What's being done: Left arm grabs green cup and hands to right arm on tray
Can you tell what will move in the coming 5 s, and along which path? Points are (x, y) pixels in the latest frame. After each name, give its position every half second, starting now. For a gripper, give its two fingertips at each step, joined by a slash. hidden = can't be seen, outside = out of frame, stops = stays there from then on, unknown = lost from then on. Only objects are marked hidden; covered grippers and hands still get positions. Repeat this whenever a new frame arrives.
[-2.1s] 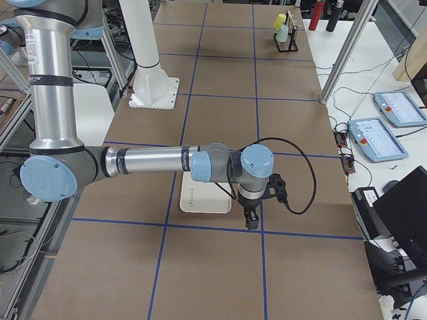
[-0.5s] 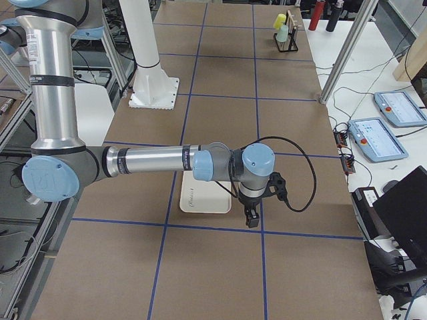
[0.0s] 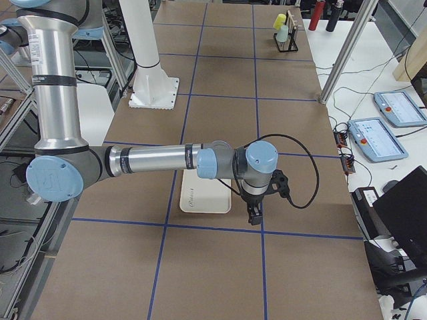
robot's left gripper: outside (260, 6)/(260, 12) (269, 15)/(272, 21) (272, 21)/(276, 28) (276, 24)/(280, 31) (275, 27)/(279, 35) (275, 27)/(278, 36) (277, 27)/(280, 36) stops
robot's right gripper: (244, 198)/(251, 221) (247, 194)/(255, 216) (247, 191)/(255, 212) (246, 190)/(255, 211) stops

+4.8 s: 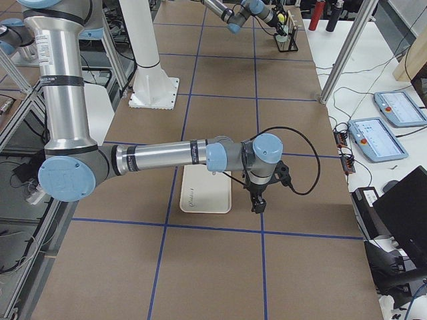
pale green cup: (282, 33) (282, 33) (284, 30) (286, 26) (288, 20) (290, 11) (287, 17) (279, 25) (264, 31) (249, 36) (245, 35)
robot's left gripper: (280, 27)/(283, 36) (281, 28)/(283, 35) (284, 24)/(286, 30) (286, 19)/(289, 25) (285, 15)/(287, 20) (289, 4)/(291, 9) (287, 8)/(291, 10) (277, 26)/(283, 25) (264, 37)/(271, 32) (246, 42)/(255, 36) (240, 41)/(250, 35)
robot's right gripper: (246, 188)/(254, 209) (246, 188)/(254, 209) (246, 188)/(254, 209) (245, 188)/(254, 209) (245, 188)/(254, 208) (248, 187)/(257, 207) (264, 172)/(271, 192) (271, 133)/(273, 153) (268, 94)/(266, 114) (254, 64)/(253, 83) (240, 46)/(242, 65)

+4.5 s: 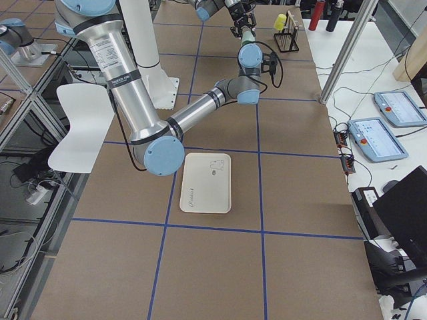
pale green cup: (248, 37) (245, 35) (243, 33) (240, 31) (240, 30) (239, 29) (239, 30) (237, 31) (236, 32) stops
robot's left gripper: (245, 43)/(254, 37) (240, 40)/(250, 34) (236, 38)/(246, 32) (234, 36)/(245, 31) (233, 35)/(244, 31) (231, 34)/(243, 30) (230, 34)/(242, 30) (228, 37)/(240, 33) stops
robot's right gripper: (253, 62)/(252, 82) (239, 45)/(241, 65) (234, 39)/(238, 58) (234, 36)/(238, 55) (234, 35)/(238, 54) (233, 35)/(237, 54) (233, 36)/(236, 54) (233, 36)/(236, 54) (233, 40)/(236, 57) stops

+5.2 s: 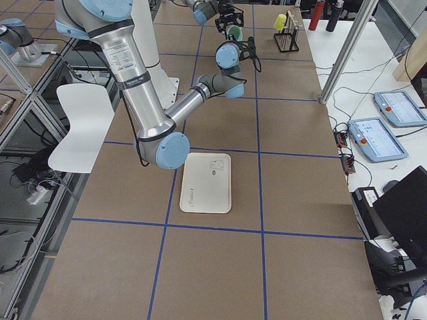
pale green cup: (234, 33) (234, 33) (234, 33) (234, 33) (234, 33) (235, 35) (235, 37) (240, 43) (251, 54) (260, 74) (266, 104)
robot's left gripper: (227, 38)/(238, 35) (226, 38)/(238, 35) (226, 38)/(238, 35) (227, 38)/(238, 35) (227, 39)/(238, 36) (226, 38)/(239, 35) (223, 37)/(240, 32) (225, 41)/(242, 36) (229, 43)/(245, 37) (237, 40)/(252, 32) (245, 36)/(257, 27)
robot's right gripper: (234, 41)/(237, 58) (235, 40)/(238, 56) (234, 41)/(237, 54) (235, 45)/(235, 50) (234, 45)/(235, 48) (234, 45)/(235, 47) (235, 46)/(235, 46) (240, 51)/(240, 51) (251, 63)/(251, 64) (269, 87)/(269, 87) (277, 110)/(277, 111)

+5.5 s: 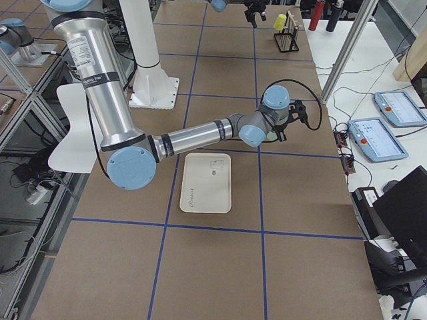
pale green cup: (272, 133) (251, 143) (230, 153) (214, 164) (206, 173) (205, 177) stops
robot's left gripper: (254, 29)/(262, 22) (259, 20)/(266, 16) (257, 17)/(263, 14) (256, 15)/(262, 13) (256, 14)/(262, 11) (254, 10)/(257, 11) (253, 8)/(256, 10) (249, 5)/(251, 8) (239, 2)/(239, 7) outside/(225, 3) outside
robot's right gripper: (278, 132)/(278, 133) (261, 145)/(261, 146) (232, 156)/(232, 156) (215, 164)/(216, 165) (211, 175)/(211, 176) (209, 178)/(209, 179) (208, 175)/(211, 182) (208, 163)/(214, 180) (215, 166)/(220, 185) (226, 176)/(233, 196) (235, 180)/(242, 201)

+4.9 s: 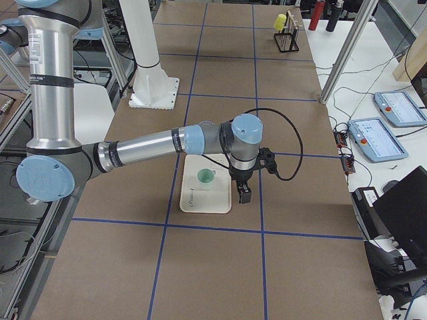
robot's right gripper: (233, 180)/(241, 201) (235, 186)/(242, 208) (230, 189)/(236, 211) (228, 194)/(233, 216) (226, 203)/(229, 226) (225, 206)/(227, 229) (228, 200)/(231, 223) (229, 198)/(233, 222) stops

